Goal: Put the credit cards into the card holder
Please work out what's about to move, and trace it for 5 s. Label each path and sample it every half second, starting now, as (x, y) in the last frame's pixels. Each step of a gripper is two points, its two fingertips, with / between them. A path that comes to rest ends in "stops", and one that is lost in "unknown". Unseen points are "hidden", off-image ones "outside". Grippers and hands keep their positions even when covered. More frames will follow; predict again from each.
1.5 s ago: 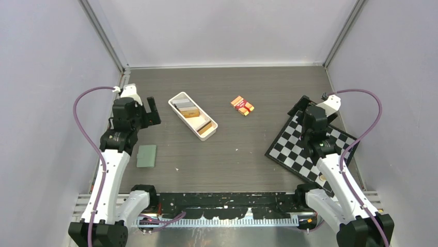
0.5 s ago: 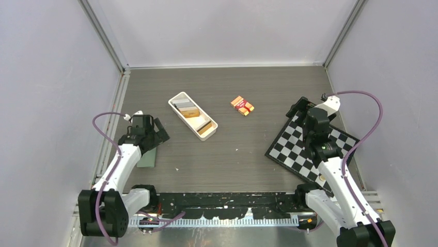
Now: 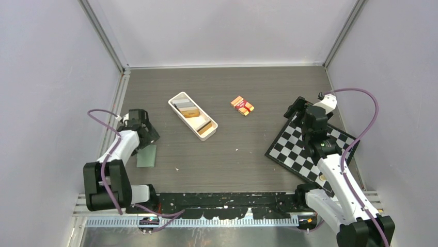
green card holder: (146, 156) (150, 158) (154, 160) (156, 160) (156, 161) (159, 163) (162, 166) (163, 166) (167, 166) (183, 170) (194, 172)
robot's left gripper: (137, 151)/(154, 140) (139, 154)/(156, 142) (157, 148)/(175, 140) (144, 141)/(163, 133) (144, 150)/(161, 141) (159, 154)/(176, 145) (158, 151)/(177, 143) (144, 164)/(162, 152) (154, 165)/(171, 155) (177, 161)/(195, 159) (197, 150)/(214, 151)
robot's right gripper: (291, 107)/(309, 116) (290, 107)/(309, 116) (292, 106)/(311, 115) (289, 107)/(308, 115) (288, 107)/(306, 115) (287, 107)/(306, 115) (286, 107)/(305, 115) (286, 107)/(305, 115) (285, 107)/(304, 115) (280, 107)/(298, 114) (259, 119)/(270, 122)

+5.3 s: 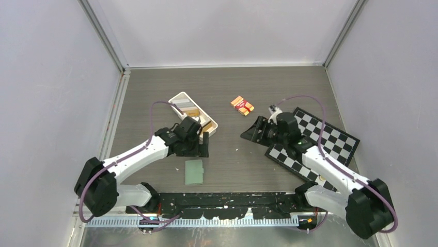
green card holder: (194, 172) (194, 172) (207, 169) (211, 167) (213, 166) (219, 163) (238, 157) (253, 151) (236, 160) stops
robot's left gripper: (190, 154)/(207, 154) (181, 172)/(194, 169) (198, 171)/(201, 169) (203, 168)/(205, 167) (204, 167)/(206, 167) (202, 164)/(208, 161) (191, 147)/(207, 144) (179, 132)/(195, 130) (176, 132)/(193, 132) (185, 140)/(201, 140) (207, 155)/(219, 153)
robot's right gripper: (242, 135)/(250, 138) (221, 152)/(229, 155) (222, 155)/(229, 159) (220, 159)/(227, 162) (215, 160)/(219, 162) (219, 159)/(219, 159) (242, 140)/(243, 140) (257, 144)/(257, 144) (226, 149)/(237, 147) (222, 150)/(235, 147) (232, 154)/(241, 154)

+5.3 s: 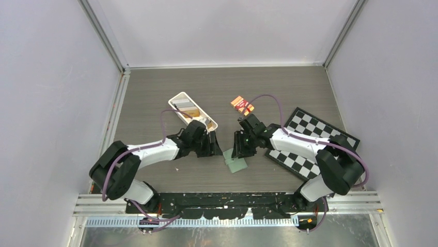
green card holder: (235, 160) (235, 160) (234, 161) (229, 162) (224, 163) (223, 163) (225, 166) stops
robot's left gripper: (212, 154)/(222, 153) (221, 154)/(227, 153) (223, 154)/(225, 154) (223, 153)/(225, 153) (223, 151)/(224, 151) (223, 150)/(224, 150) (216, 153)/(223, 153) (209, 166)/(216, 167) (214, 168)/(217, 169) stops
robot's right gripper: (233, 157)/(238, 157) (232, 159)/(237, 159) (231, 159)/(235, 159) (228, 161)/(231, 161) (222, 161)/(225, 162) (223, 159)/(223, 160) (231, 153)/(232, 153) (228, 158)/(231, 158) (224, 160)/(227, 160) (222, 162)/(225, 162) (222, 163)/(223, 163)

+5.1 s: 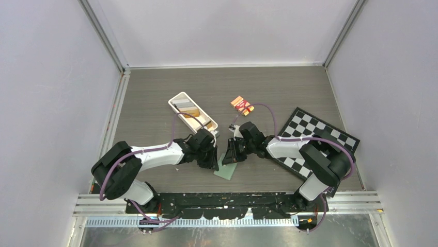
robot's left gripper: (216, 169)/(218, 169) (216, 169)/(217, 169) (216, 168)/(218, 169) (211, 164)/(218, 165) (212, 160)/(223, 166) (217, 156)/(227, 162) (216, 155)/(222, 158) (215, 155)/(216, 155) (222, 149)/(223, 150) (232, 152)/(232, 152) (223, 148)/(224, 148)
robot's right gripper: (222, 163)/(223, 163) (222, 162)/(222, 162) (222, 161)/(222, 161) (220, 151)/(223, 152) (239, 139)/(246, 142) (254, 144)/(261, 147) (254, 145)/(260, 148) (254, 145)/(259, 147) (251, 143)/(259, 147) (245, 153)/(252, 157) (247, 153)/(252, 157)

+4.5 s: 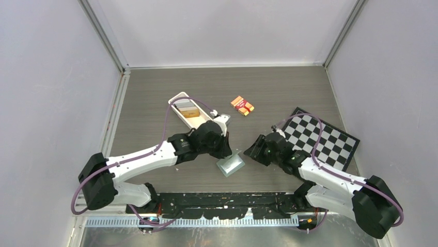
green card holder: (231, 163) (232, 160) (232, 158) (231, 157) (229, 157) (222, 157) (220, 158) (220, 158) (220, 158) (224, 157) (241, 156)
robot's left gripper: (231, 152)/(231, 152) (224, 148)/(225, 148) (215, 151)/(216, 151) (210, 153)/(211, 153) (209, 153)/(209, 153) (205, 157)/(206, 157) (205, 158)/(205, 158) (205, 157)/(206, 157) (193, 159)/(200, 160) (192, 157)/(200, 158) (200, 154)/(210, 155)
robot's right gripper: (245, 152)/(252, 157) (247, 152)/(252, 156) (240, 155)/(244, 157) (238, 155)/(241, 157) (236, 156)/(239, 158) (230, 155)/(234, 158) (222, 154)/(226, 156) (214, 155)/(219, 157) (212, 153)/(219, 156) (221, 154)/(221, 154) (240, 150)/(240, 150)

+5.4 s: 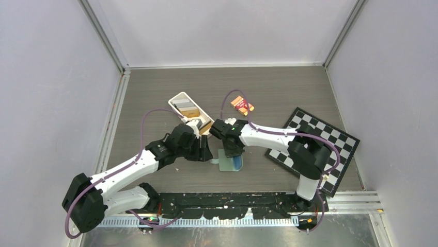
green card holder: (231, 160) (232, 160) (231, 160) (232, 160) (233, 160) (235, 160) (238, 160) (240, 160) stops
robot's left gripper: (201, 155)/(212, 156) (202, 158)/(212, 159) (203, 159)/(213, 159) (204, 158)/(213, 158) (210, 158)/(218, 158) (217, 160)/(223, 160) (220, 158)/(226, 158) (222, 158)/(223, 158) (221, 158)/(222, 158) (221, 158)/(222, 158) (215, 155)/(225, 156)
robot's right gripper: (232, 156)/(234, 155) (225, 158)/(232, 157) (216, 160)/(227, 160) (215, 159)/(229, 160) (218, 154)/(231, 157) (223, 154)/(232, 158) (226, 154)/(233, 158) (230, 153)/(238, 156) (237, 153)/(246, 155) (240, 160)/(250, 160) (236, 161)/(250, 160)

